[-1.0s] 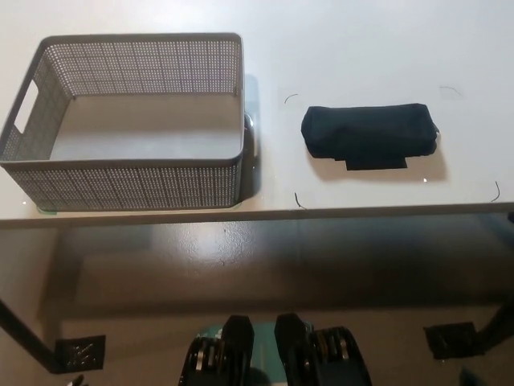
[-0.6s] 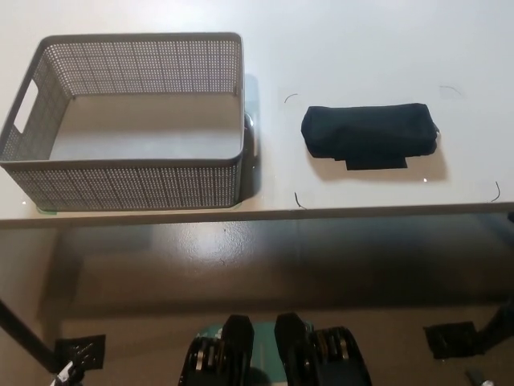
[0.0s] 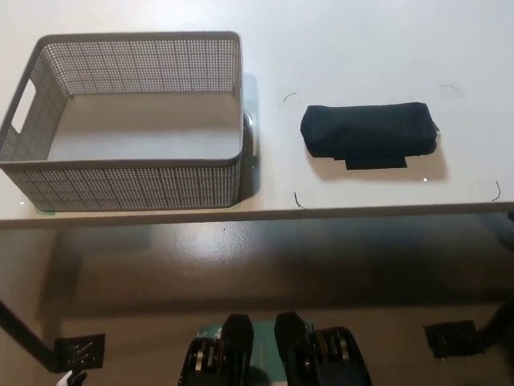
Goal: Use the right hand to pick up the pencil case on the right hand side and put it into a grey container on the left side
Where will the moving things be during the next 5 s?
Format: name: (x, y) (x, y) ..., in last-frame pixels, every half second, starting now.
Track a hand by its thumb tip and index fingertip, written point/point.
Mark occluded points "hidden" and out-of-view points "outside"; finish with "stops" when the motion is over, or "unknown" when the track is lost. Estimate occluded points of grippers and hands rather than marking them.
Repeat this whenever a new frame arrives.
left robot hand: (80, 384)/(85, 372) (88, 376)/(85, 366) (91, 384)/(87, 374) (89, 384)/(87, 379) (90, 384)/(90, 379) (92, 384)/(91, 377) (97, 376)/(92, 366) (99, 368)/(94, 352) (98, 370)/(99, 340) (100, 365)/(107, 331) (102, 359)/(110, 324)
right robot hand: outside (420, 106)/(441, 8) (369, 94)/(380, 10) (365, 68)/(385, 3) (365, 91)/(374, 26) (364, 120)/(365, 71) (346, 145)/(352, 100) (341, 153)/(345, 110) (341, 155)/(343, 111) (342, 155)/(343, 112) (351, 138)/(352, 107)

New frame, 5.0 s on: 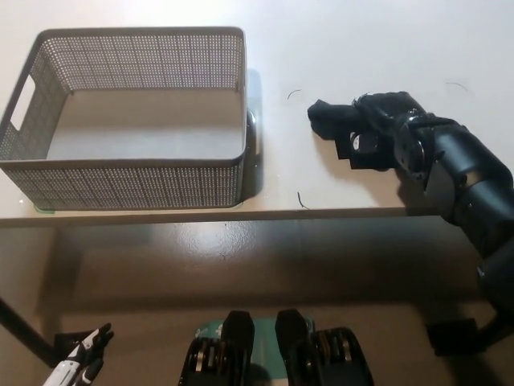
black fabric pencil case: (370, 132) (372, 129) (357, 41) (264, 11) (166, 24) (154, 51) (158, 98) (157, 121) stops
left robot hand: (102, 359)/(110, 324) (103, 359)/(111, 323) (103, 359)/(111, 324) (105, 361)/(114, 329) (121, 364)/(128, 336) (133, 358)/(142, 332) (138, 357)/(147, 330) (141, 361)/(150, 334) (143, 367)/(150, 340) (140, 369)/(147, 343) (124, 370)/(130, 346)
right robot hand: (351, 138)/(352, 107) (356, 129)/(356, 97) (337, 33)/(341, 0) (244, 5)/(248, 0) (136, 9)/(145, 0) (131, 31)/(137, 0) (143, 58)/(161, 0) (171, 57)/(205, 6) (273, 135)/(302, 54) (373, 248)/(407, 181) (408, 339)/(449, 305)

